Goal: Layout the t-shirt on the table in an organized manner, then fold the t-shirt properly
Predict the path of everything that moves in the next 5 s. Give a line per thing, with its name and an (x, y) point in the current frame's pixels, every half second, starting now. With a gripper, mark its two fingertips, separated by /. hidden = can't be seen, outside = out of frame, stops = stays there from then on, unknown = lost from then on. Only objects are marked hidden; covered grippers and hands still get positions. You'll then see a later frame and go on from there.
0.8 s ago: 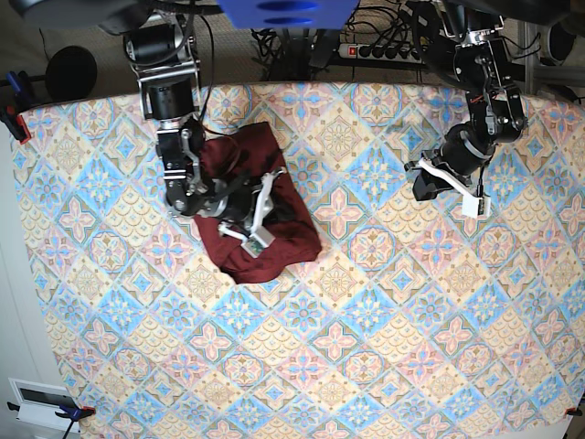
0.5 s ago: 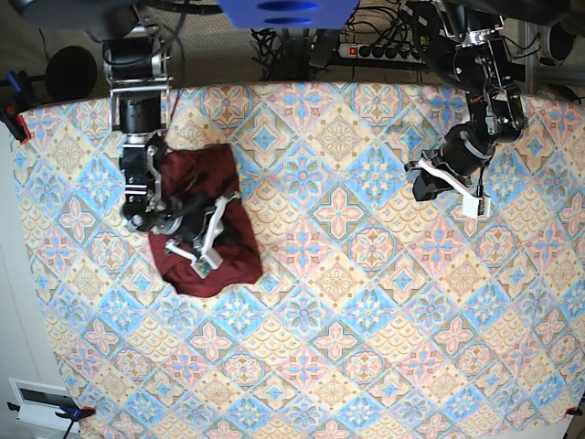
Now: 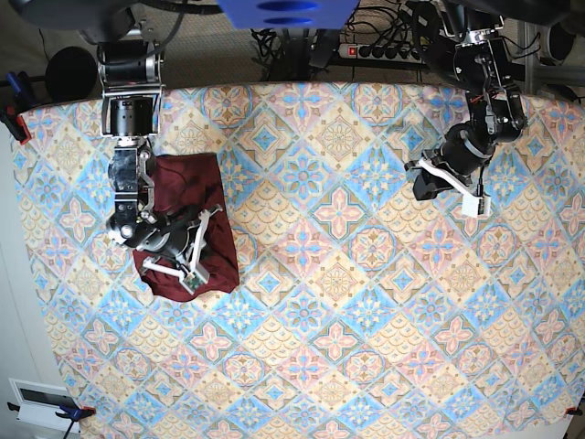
robot's left gripper: (416, 198)/(415, 199) (416, 200)/(415, 200) (411, 200)/(411, 200) (411, 198)/(410, 198) (411, 198)/(410, 198) (408, 200)/(407, 200) (403, 180)/(403, 180) (424, 168)/(423, 168) (471, 118)/(470, 118) (487, 51)/(486, 51) (447, 27)/(446, 27)
robot's right gripper: (205, 248)/(205, 248) (181, 258)/(181, 258) (181, 228)/(181, 228) (197, 225)/(197, 226) (194, 210)/(194, 210) (203, 197)/(203, 197) (191, 180)/(191, 180) (188, 160)/(188, 160) (160, 119)/(160, 119) (149, 59)/(148, 59) outside

